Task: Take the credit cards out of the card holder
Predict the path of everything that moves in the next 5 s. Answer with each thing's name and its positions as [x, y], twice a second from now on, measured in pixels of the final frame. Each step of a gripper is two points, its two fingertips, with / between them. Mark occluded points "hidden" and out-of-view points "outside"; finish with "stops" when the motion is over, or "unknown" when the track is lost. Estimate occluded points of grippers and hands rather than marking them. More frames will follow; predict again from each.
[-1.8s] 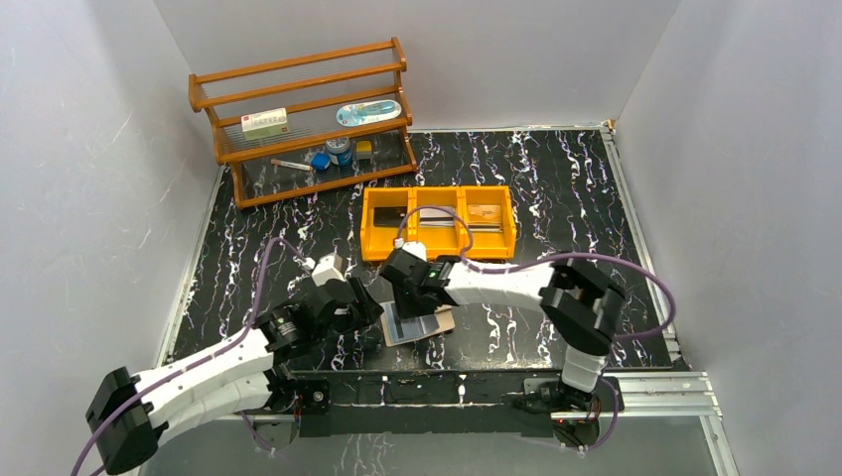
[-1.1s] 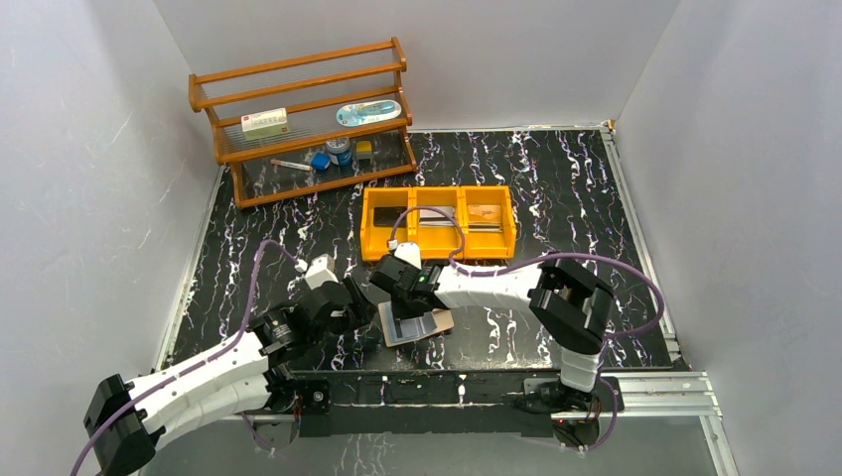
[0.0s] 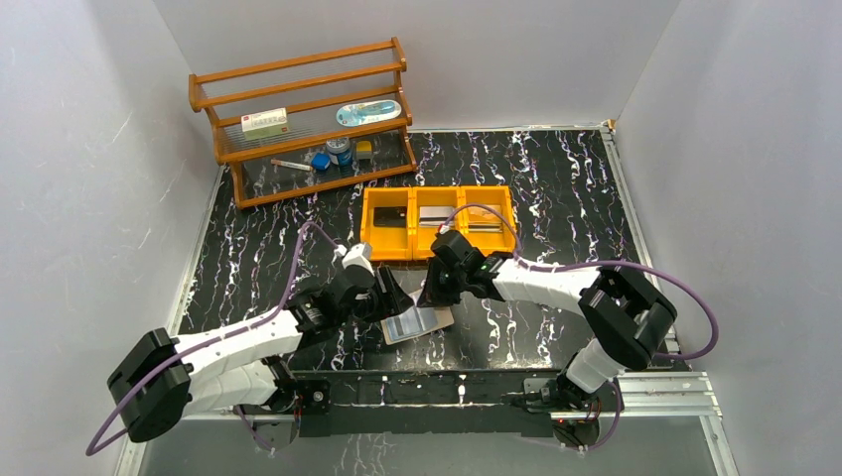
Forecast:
robot's left gripper: [392, 305]/[411, 300] [353, 309]/[374, 298] [344, 309]/[365, 298] [347, 308]/[369, 299] [371, 304]/[392, 297] [388, 306]/[409, 299] [396, 308]/[415, 301] [404, 308]/[421, 301] [412, 307]/[425, 301] [429, 304]/[443, 300] [434, 305]/[450, 301]
robot's right gripper: [418, 304]/[418, 304] [399, 311]/[411, 311] [401, 313]/[408, 312] [405, 311]/[405, 311] [413, 306]/[413, 306] [416, 306]/[416, 306] [416, 305]/[416, 305] [419, 306]/[419, 306] [423, 305]/[429, 306] [449, 283]/[464, 286] [462, 291]/[470, 293]

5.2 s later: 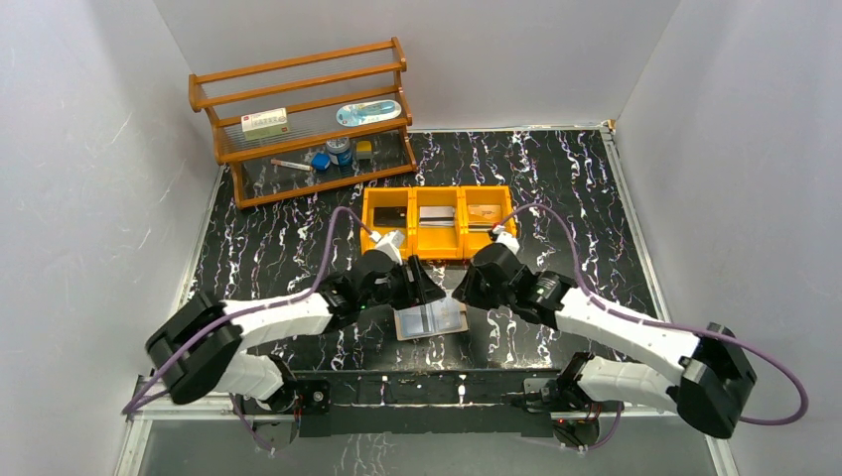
robot's left gripper: [428, 296]/[444, 293] [415, 301]/[433, 297] [402, 305]/[421, 301] [401, 305]/[418, 302] [401, 310]/[413, 308] [404, 309]/[409, 309] [401, 309]/[406, 308] [402, 309]/[405, 309] [401, 311]/[403, 311] [399, 308]/[409, 308] [413, 311]/[420, 311]
robot's right gripper: [454, 294]/[459, 295] [456, 304]/[460, 305] [451, 296]/[460, 297] [424, 304]/[431, 305] [424, 310]/[429, 311] [423, 308]/[427, 311] [427, 310]/[427, 310] [428, 308]/[428, 308] [433, 308]/[433, 308] [432, 308]/[434, 310] [428, 312]/[430, 313]

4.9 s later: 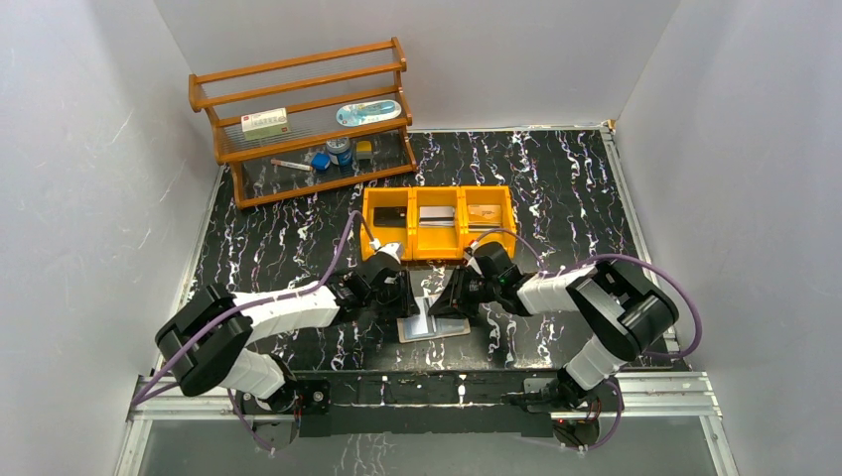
grey card with black stripe: [425, 316] [426, 316] [426, 314] [428, 314] [429, 314] [433, 312] [438, 309] [441, 297] [443, 265] [444, 226] hidden
robot's left gripper: [409, 311]/[418, 311] [412, 311]/[417, 310] [410, 310]/[416, 310] [410, 310]/[415, 310] [409, 310]/[414, 310] [408, 311]/[413, 310] [408, 311]/[413, 310] [392, 309]/[409, 308] [384, 302]/[408, 298] [355, 301]/[392, 295] [338, 301]/[375, 291]
robot's right gripper: [429, 310]/[433, 313] [426, 310]/[430, 313] [430, 310]/[431, 310] [431, 310]/[433, 311] [436, 308]/[436, 308] [437, 309]/[440, 311] [434, 311]/[434, 311] [446, 303]/[446, 303] [447, 295]/[447, 295] [450, 247]/[450, 247] [444, 214]/[444, 214]

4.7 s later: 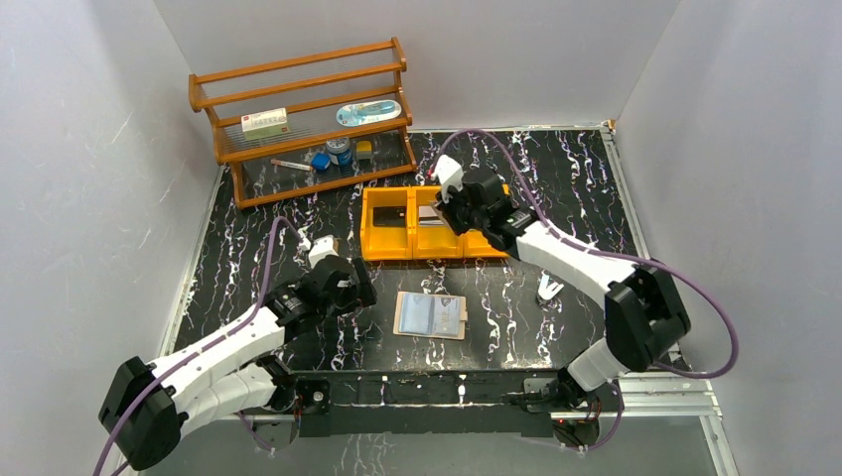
robot's left gripper: [338, 301]/[375, 291] [336, 301]/[373, 290] [335, 302]/[371, 291] [334, 303]/[370, 292] [338, 305]/[374, 294] [372, 296]/[402, 289] [398, 295]/[424, 290] [411, 303]/[436, 300] [418, 309]/[438, 306] [424, 308]/[439, 306] [415, 292]/[438, 291]
robot's right gripper: [444, 214]/[444, 214] [442, 213]/[442, 213] [437, 208]/[437, 208] [435, 217]/[436, 210] [431, 208]/[437, 198] [440, 282]/[449, 282] [446, 314]/[456, 315] [449, 320]/[454, 322] [448, 321]/[451, 321] stops

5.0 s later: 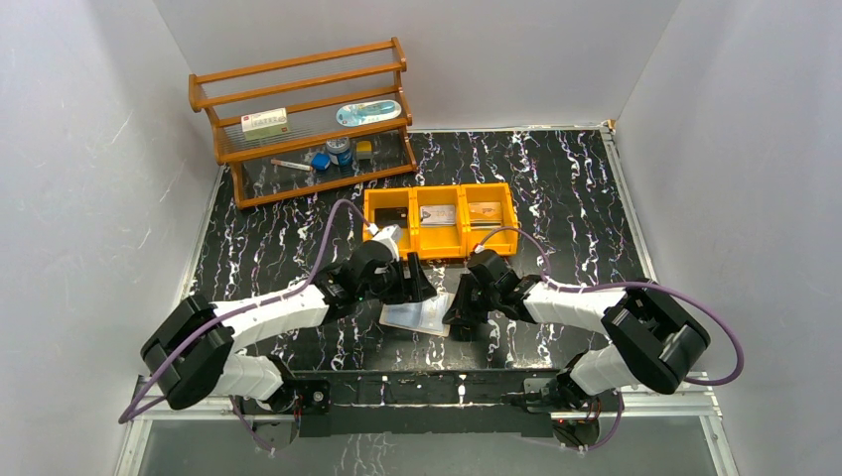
robot's left gripper: [412, 294]/[435, 292] [419, 306]/[439, 304] [421, 308]/[437, 305] [420, 296]/[440, 295] [422, 303]/[441, 301] [422, 309]/[430, 308] [423, 309]/[424, 309] [422, 309]/[424, 309] [421, 314]/[423, 314] stops

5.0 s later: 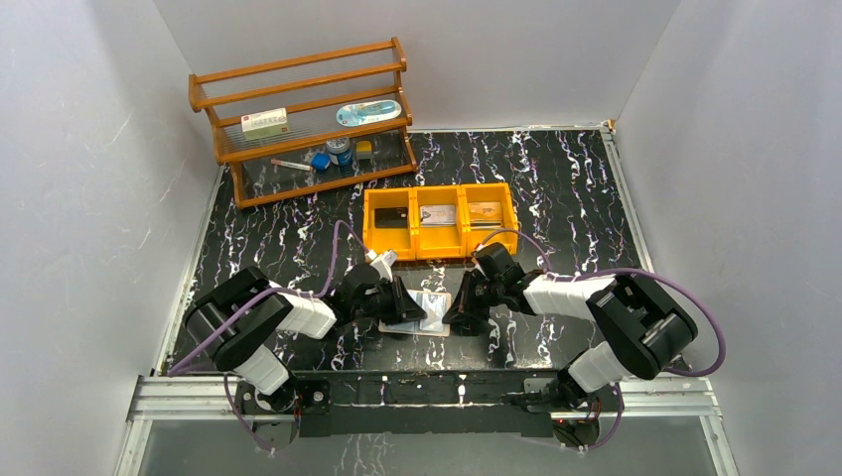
silver patterned card: [429, 312] [427, 312] [425, 312] [422, 313] [420, 314] [420, 314] [415, 313] [411, 312] [410, 312] [410, 310] [400, 300]
robot's left gripper: [426, 316]/[428, 315] [428, 315]/[429, 315] [419, 315]/[420, 314] [414, 316]/[416, 316] [414, 317]/[415, 317] [414, 318]/[418, 318] [408, 315]/[409, 314] [405, 313]/[406, 313] [405, 314]/[408, 313] [411, 319]/[414, 319] [394, 303]/[396, 303]
robot's right gripper: [444, 320]/[444, 320] [444, 320]/[444, 320] [444, 319]/[444, 319] [443, 315]/[445, 315] [428, 311]/[432, 312] [429, 311]/[433, 312] [432, 310]/[434, 311] [432, 309]/[435, 310] [419, 310]/[424, 311] [417, 315]/[421, 316] [431, 302]/[437, 303]

